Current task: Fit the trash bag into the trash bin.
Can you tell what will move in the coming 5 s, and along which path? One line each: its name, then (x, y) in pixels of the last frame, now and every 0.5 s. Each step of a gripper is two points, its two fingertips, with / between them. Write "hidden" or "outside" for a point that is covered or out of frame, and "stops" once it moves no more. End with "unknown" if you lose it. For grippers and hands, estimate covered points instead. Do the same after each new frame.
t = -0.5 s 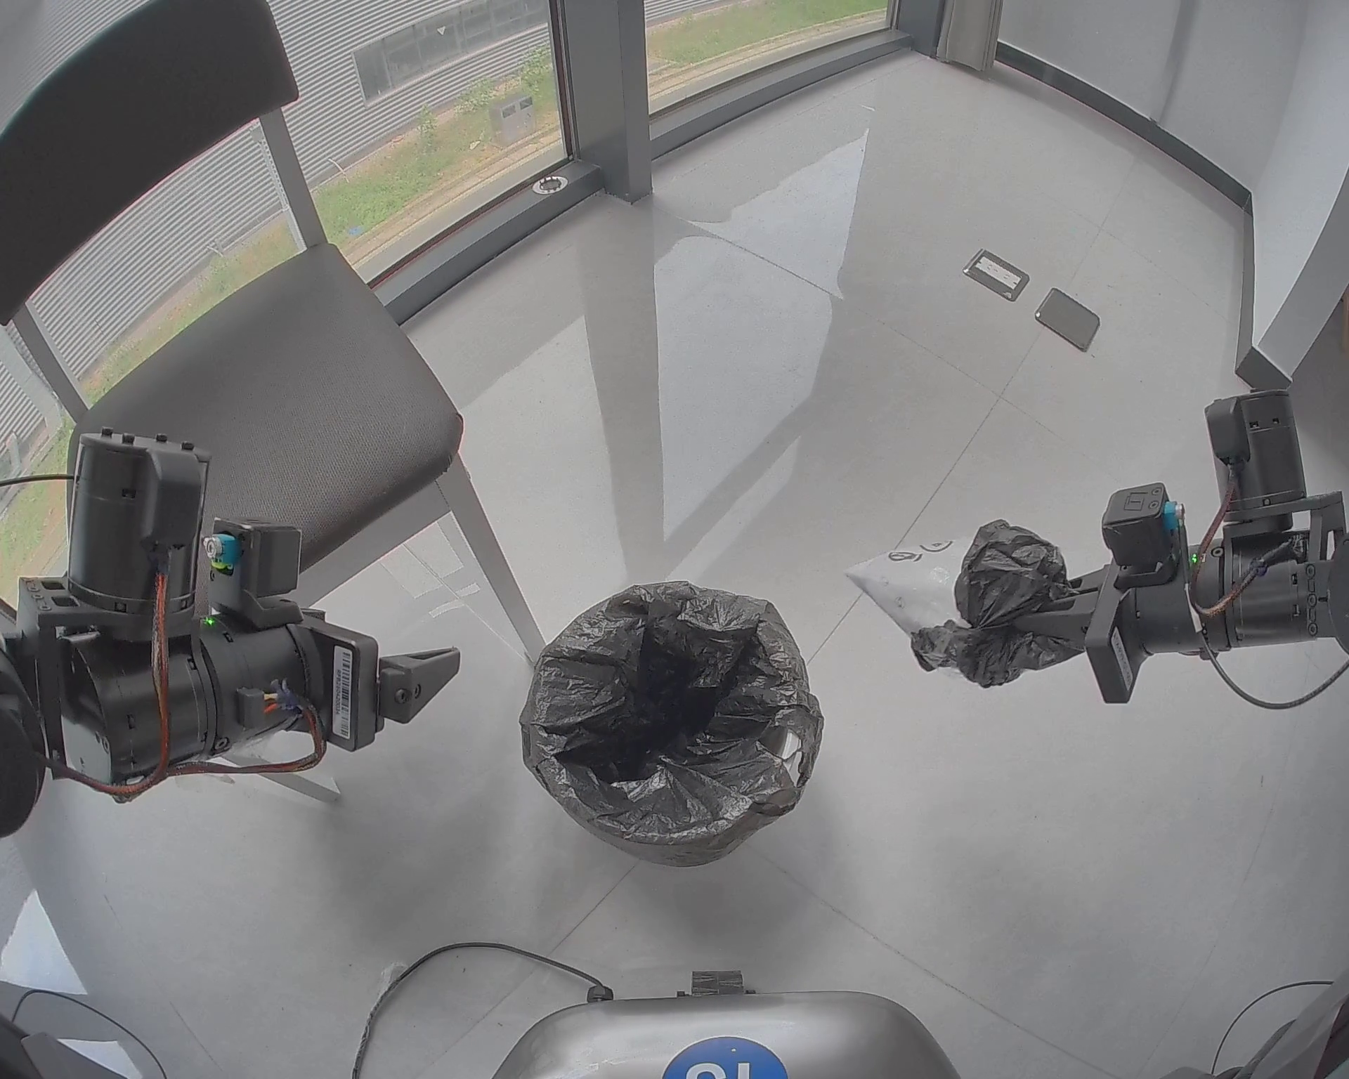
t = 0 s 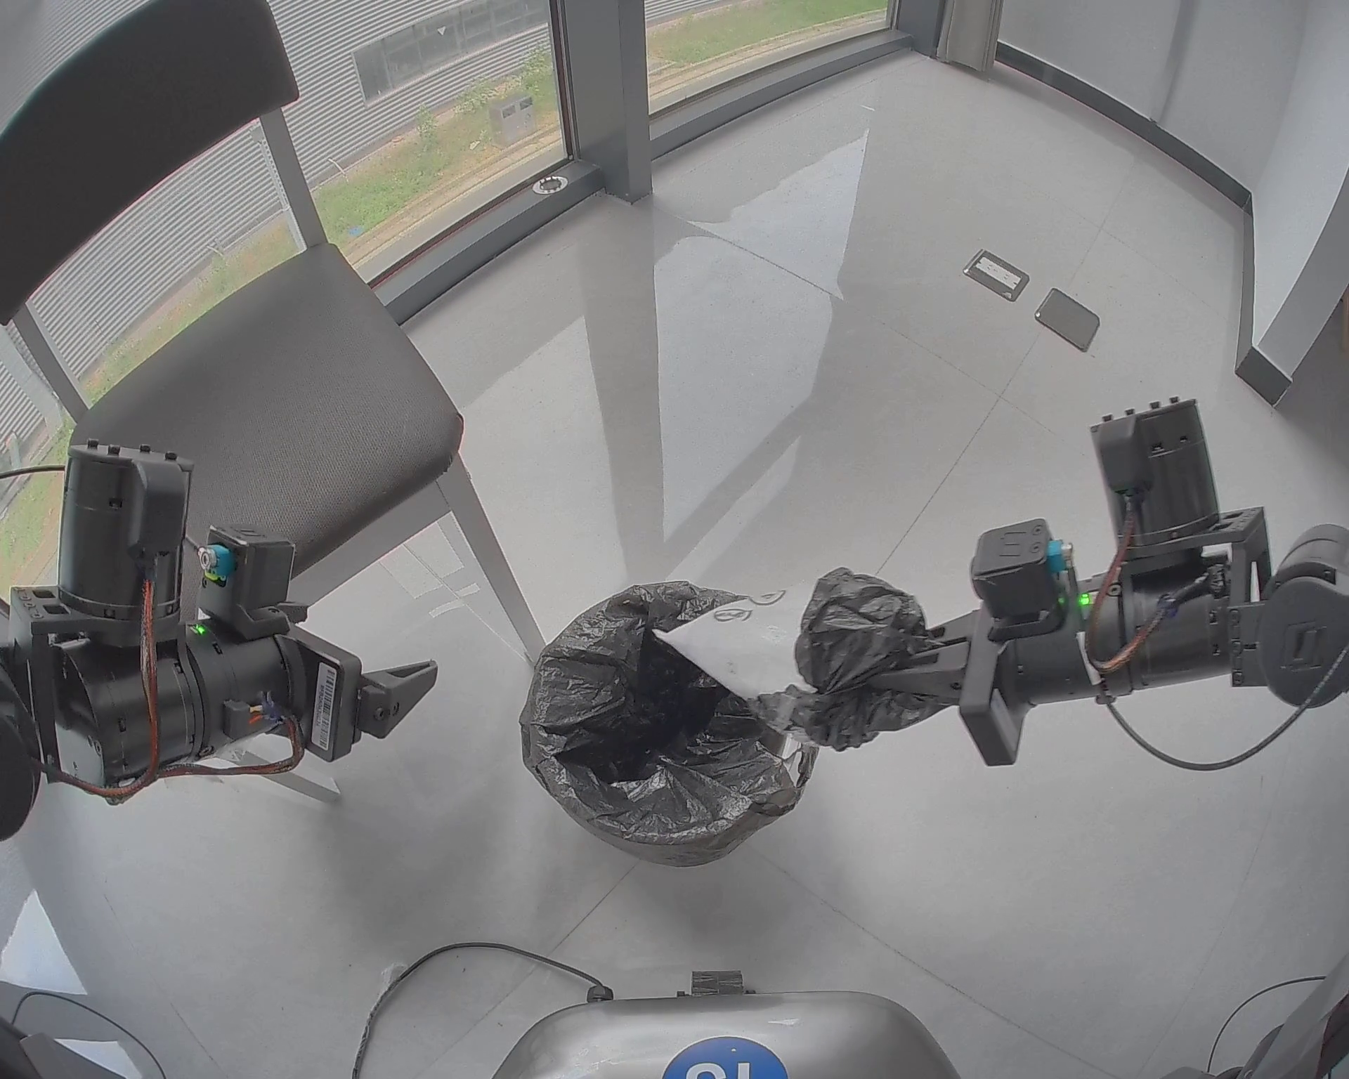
crumpled black trash bag: (854, 662) (783, 689) (712, 716) (656, 738) (658, 742) stops
robot's left gripper: (308, 612)/(430, 673) (307, 563)/(430, 615) (301, 546)/(424, 593) (302, 549)/(425, 595) (272, 593)/(396, 647) (139, 654)/(258, 734) outside/(22, 772) outside outside/(7, 967) outside/(56, 861) (58, 889)/(155, 936)
robot's right gripper: (867, 673)/(869, 666) (732, 680)/(735, 674) (714, 729)/(738, 675) (699, 746)/(743, 647) (789, 652)/(858, 563) (1117, 575)/(1197, 495) outside outside (1304, 937)/outside (1266, 940)/(1343, 872) (1248, 952)/(1333, 872)

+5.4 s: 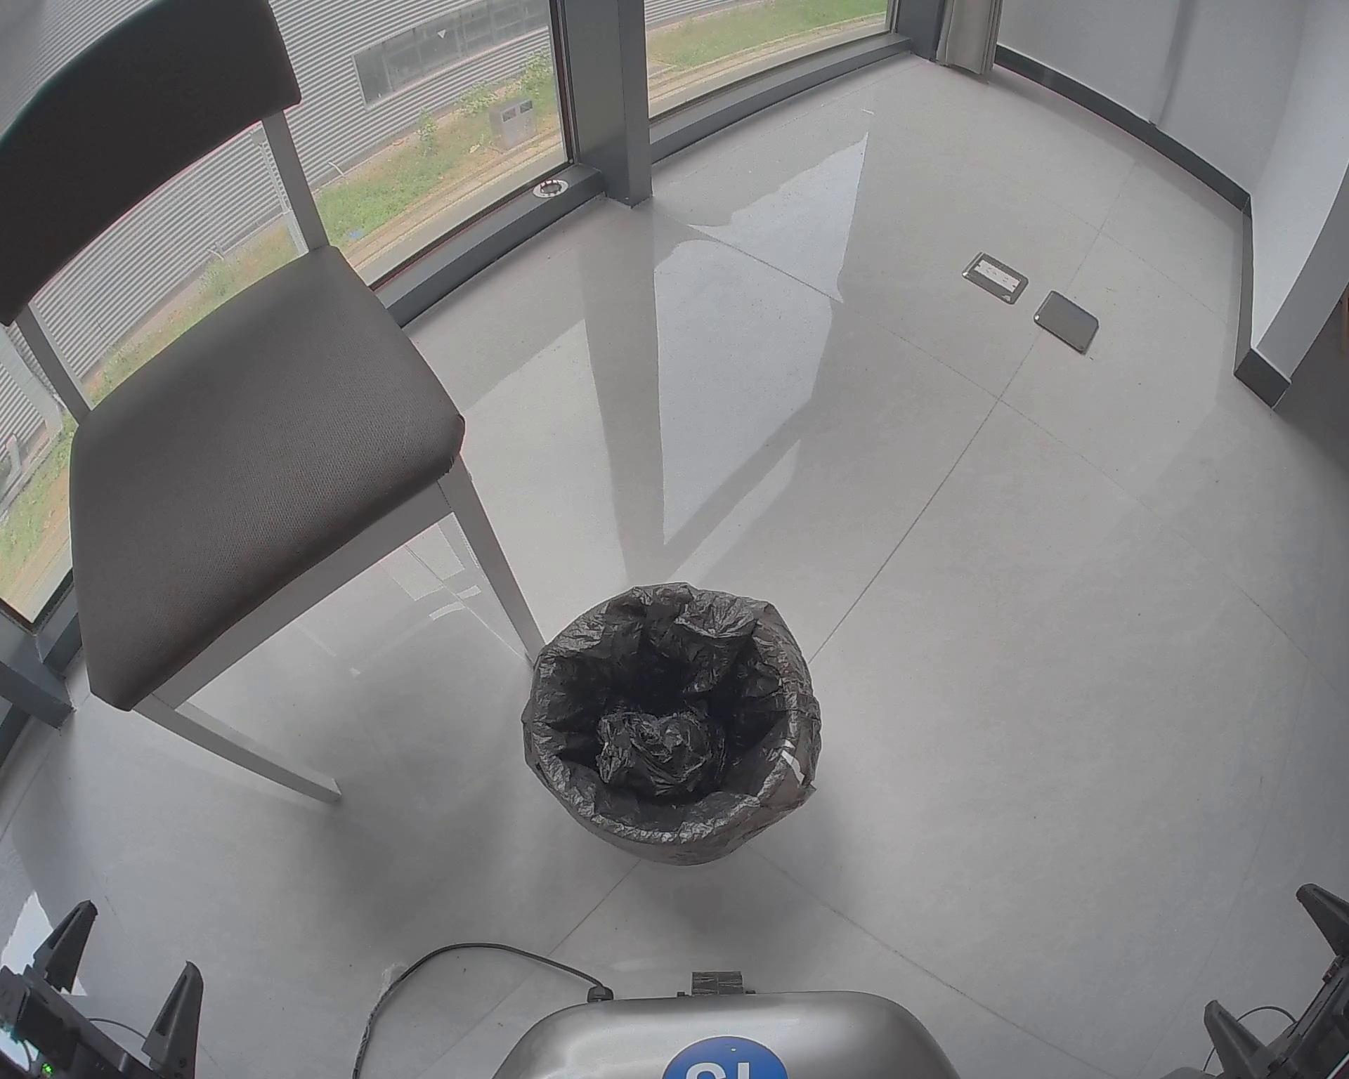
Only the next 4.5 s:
robot's left gripper: (94, 909)/(195, 972) (63, 889)/(158, 937) (58, 897)/(129, 912) (61, 888)/(156, 935) (103, 913)/(204, 980) (97, 909)/(197, 973) (85, 907)/(185, 963) (71, 904)/(169, 956) (69, 903)/(167, 956) unknown
robot's right gripper: (1219, 995)/(1302, 890) (1264, 926)/(1348, 852) (1273, 904)/(1346, 850) (1247, 936)/(1328, 856) (1254, 926)/(1332, 855) (1256, 924)/(1331, 856) (1257, 923)/(1332, 856) (1271, 905)/(1344, 853) (1271, 904)/(1342, 855) unknown

